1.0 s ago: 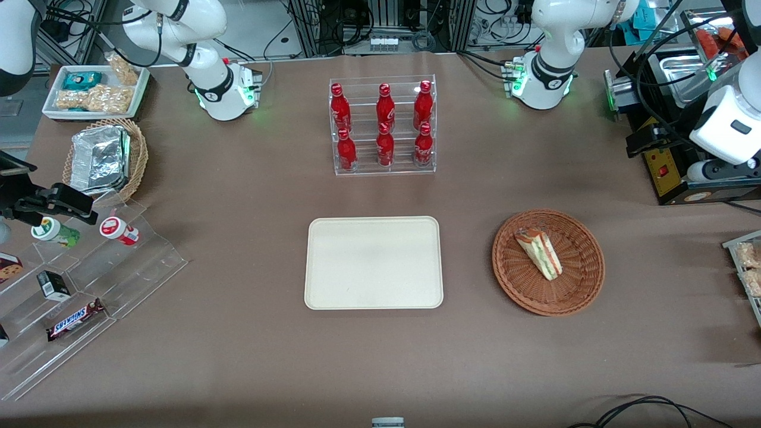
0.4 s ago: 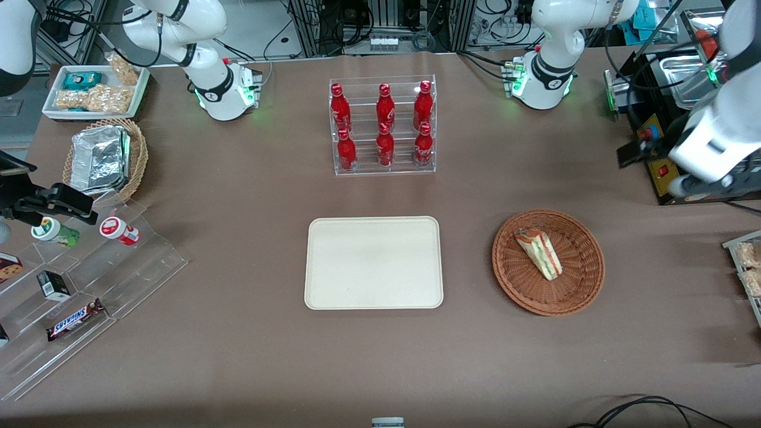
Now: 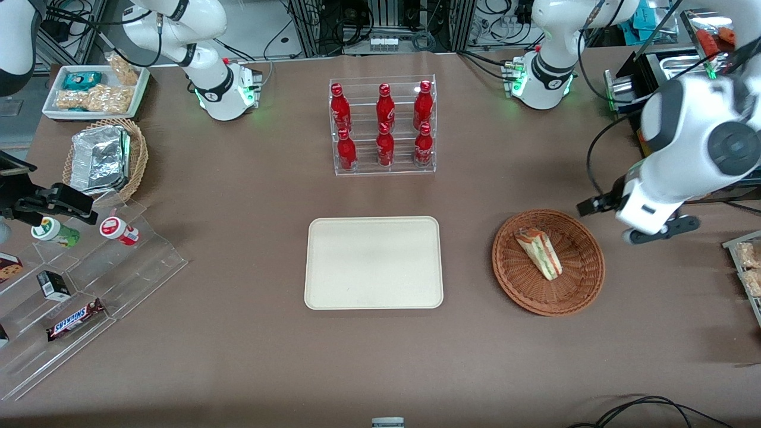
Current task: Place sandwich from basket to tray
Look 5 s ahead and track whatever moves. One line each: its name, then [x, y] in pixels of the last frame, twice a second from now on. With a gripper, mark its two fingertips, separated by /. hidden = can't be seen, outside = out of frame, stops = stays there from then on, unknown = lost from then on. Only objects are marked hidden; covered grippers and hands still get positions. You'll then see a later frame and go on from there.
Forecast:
wrapped triangular sandwich: [540, 253] [540, 253] [540, 253] [540, 253] [510, 252] [467, 249] [423, 247] [401, 250] [393, 256] [384, 262] [383, 263]
gripper: [585, 211]/[623, 200] [549, 244]/[574, 224] [534, 252]/[557, 232] [525, 249]/[546, 232] [540, 246]/[549, 238] [496, 219]/[503, 216] [419, 218]/[425, 217] [383, 245]/[392, 244] [362, 252]/[389, 251] [390, 247]/[426, 241] [499, 202]/[541, 192]

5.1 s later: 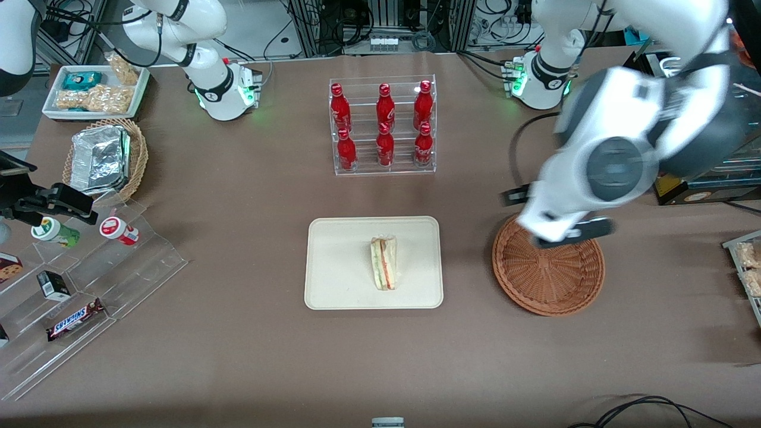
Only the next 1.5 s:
gripper: [513, 198]/[556, 188] [604, 169]/[651, 156] [617, 149]/[661, 136] [626, 132]/[677, 126]

